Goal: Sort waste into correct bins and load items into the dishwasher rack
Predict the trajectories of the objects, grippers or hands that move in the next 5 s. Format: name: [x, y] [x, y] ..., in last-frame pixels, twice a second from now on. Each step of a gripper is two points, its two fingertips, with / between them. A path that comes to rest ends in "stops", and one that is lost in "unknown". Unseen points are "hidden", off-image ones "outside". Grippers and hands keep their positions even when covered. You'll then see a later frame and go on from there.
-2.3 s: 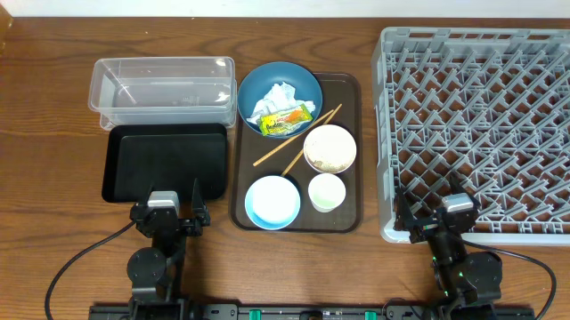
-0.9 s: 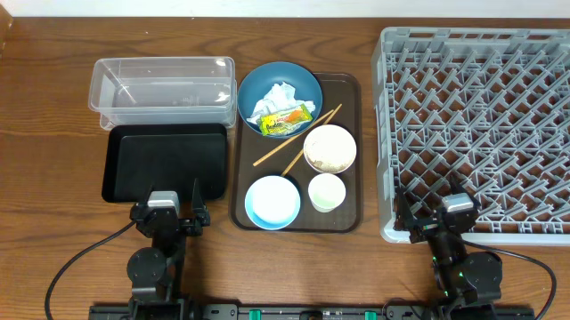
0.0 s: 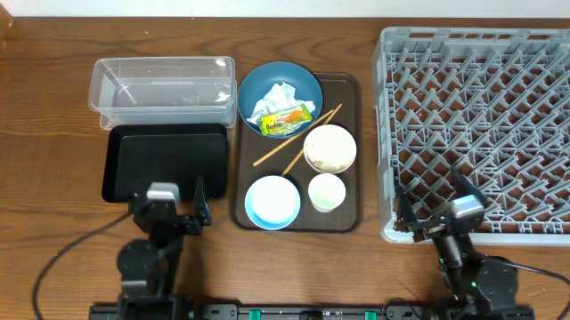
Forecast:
crumpled white napkin: [279, 103] [279, 103] [279, 103] [279, 103] [279, 103] [279, 103] [278, 99] [261, 84] [186, 48] [172, 82] hidden
yellow-green snack wrapper: [286, 120] [286, 120] [286, 120] [286, 120] [286, 120] [284, 120] [281, 114] [264, 97] [197, 60] [190, 88] [195, 90]
robot's left gripper: [159, 174]/[201, 176] [166, 109]/[210, 116] [223, 77]/[262, 93] [246, 68]/[280, 85] [257, 90]/[286, 107] [263, 106]/[290, 123] [275, 116]/[276, 117] [269, 83]/[270, 83] [183, 56]/[185, 56] [166, 80]/[187, 74] [157, 76]/[190, 67]
robot's right gripper: [400, 183]/[451, 167] [398, 155]/[450, 134] [396, 99]/[443, 78] [399, 100]/[445, 83] [399, 106]/[444, 89] [398, 109]/[443, 93] [400, 109]/[442, 93] [401, 104]/[442, 89] stops

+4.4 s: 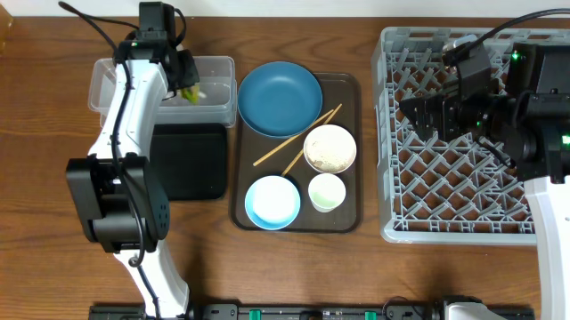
crumpled white napkin: [172, 82] hidden hidden hidden [167, 97] stops
yellow-green snack wrapper: [189, 87] [194, 90] [199, 92] stops
white cup: [327, 193] [327, 193] [327, 193] [327, 193] [327, 193] [327, 193] [327, 193] [326, 193] [325, 193] [325, 193] [318, 179]
robot's left gripper: [169, 79]/[185, 75] [160, 79]/[191, 71] [157, 79]/[195, 74] [224, 131]/[257, 137] [282, 168]/[308, 179] [290, 179]/[317, 192] [298, 179]/[318, 188] [299, 180]/[314, 186] [302, 183]/[311, 186] [303, 183]/[315, 187] [309, 185]/[310, 185]

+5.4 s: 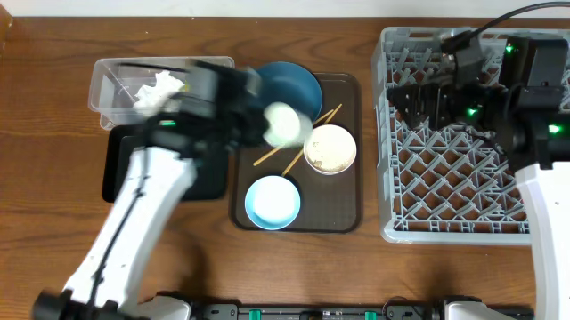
white cup: [287, 125] [290, 103] [297, 106] [296, 108] [299, 106] [301, 103] [323, 92] [375, 69] [417, 100] [450, 152] [431, 166]
robot's left gripper: [265, 122]/[266, 122] [274, 104]/[274, 104] [280, 109]/[281, 109] [280, 109]/[280, 109] [280, 108]/[280, 108] [280, 108]/[280, 107] [279, 108]/[280, 107] [272, 101]/[277, 99] [248, 108]/[258, 105] [226, 115]/[240, 111] [224, 116]/[239, 112]
robot's right gripper: [385, 91]/[421, 78] [363, 114]/[368, 79] [336, 128]/[336, 89] [320, 125]/[317, 85] [313, 133]/[307, 96] [309, 127]/[305, 103] [344, 96]/[344, 79] [382, 81]/[387, 81] [420, 110]/[443, 116] [443, 154]/[472, 160] [421, 163]/[448, 168]

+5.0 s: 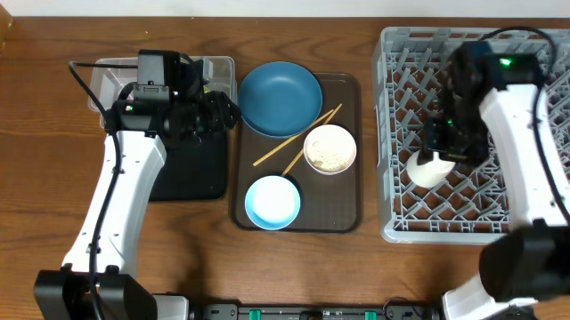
white cup: [431, 166] [422, 174] [408, 182] stops
robot's left gripper: [224, 116]/[239, 112] [223, 117]/[238, 113] [223, 117]/[238, 113] [220, 117]/[240, 112] [246, 134]/[268, 139] [313, 153]/[332, 171] [339, 162]/[352, 181] [343, 165]/[350, 177] [345, 170]/[347, 173] [343, 170]/[343, 171] [301, 118]/[302, 118]
robot's right gripper: [421, 163]/[448, 168] [413, 171]/[439, 174] [404, 158]/[448, 163] [369, 99]/[409, 100] [343, 88]/[381, 87] [392, 75]/[427, 84] [412, 81]/[447, 91] stops

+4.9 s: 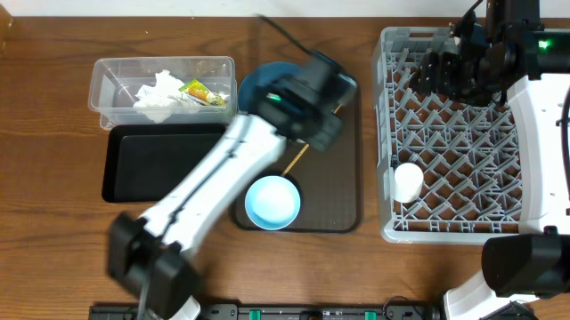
pale pink bowl: hidden [226, 124] [209, 126] [199, 130] [197, 128] [197, 127] [195, 131] [197, 133] [215, 136] [275, 148] [308, 154]
leftover rice: hidden [219, 132] [199, 138] [188, 155] [185, 162] stops
robot's left gripper: [317, 123]/[318, 124] [240, 117]/[241, 117] [212, 116]/[213, 115] [196, 119]/[196, 119] [187, 111]/[187, 110] [181, 112]/[180, 111] [180, 115]/[180, 114] [171, 114]/[171, 114] [211, 120]/[212, 120] [296, 150]/[297, 150] [322, 164]/[323, 165]
robot's right gripper: [412, 83]/[447, 91] [412, 83]/[446, 91] [405, 84]/[440, 92] [365, 83]/[399, 84] [339, 88]/[374, 83] [341, 87]/[377, 83] [343, 88]/[378, 83] [343, 88]/[379, 84] [340, 87]/[386, 81] [349, 84]/[395, 80] [374, 75]/[422, 75]

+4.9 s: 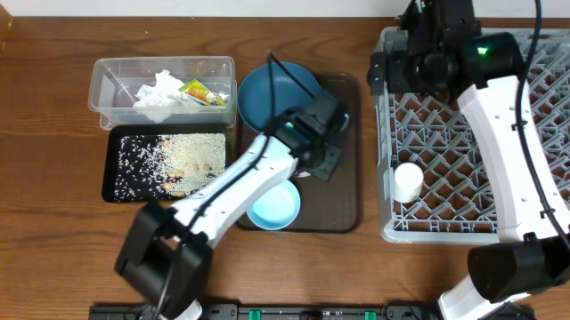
pale pink bowl: [307, 153] [310, 157] [309, 160] [309, 160] [308, 157] [307, 154] [357, 105] [409, 55] [417, 47] [425, 39] [429, 34]
robot's left gripper: [320, 161]/[321, 161] [324, 163]/[327, 164] [306, 156]/[323, 161] [202, 116]/[222, 109] [190, 117]/[213, 108] [188, 120]/[215, 109] [183, 122]/[220, 107] stops
robot's right gripper: [370, 77]/[418, 76] [398, 69]/[446, 74] [386, 71]/[432, 76] [335, 105]/[362, 104] [321, 142]/[338, 140] [329, 150]/[329, 150] [346, 130]/[346, 130] [473, 52]/[473, 52] [479, 21]/[479, 21] [452, 37]/[452, 37] [442, 37]/[442, 37]

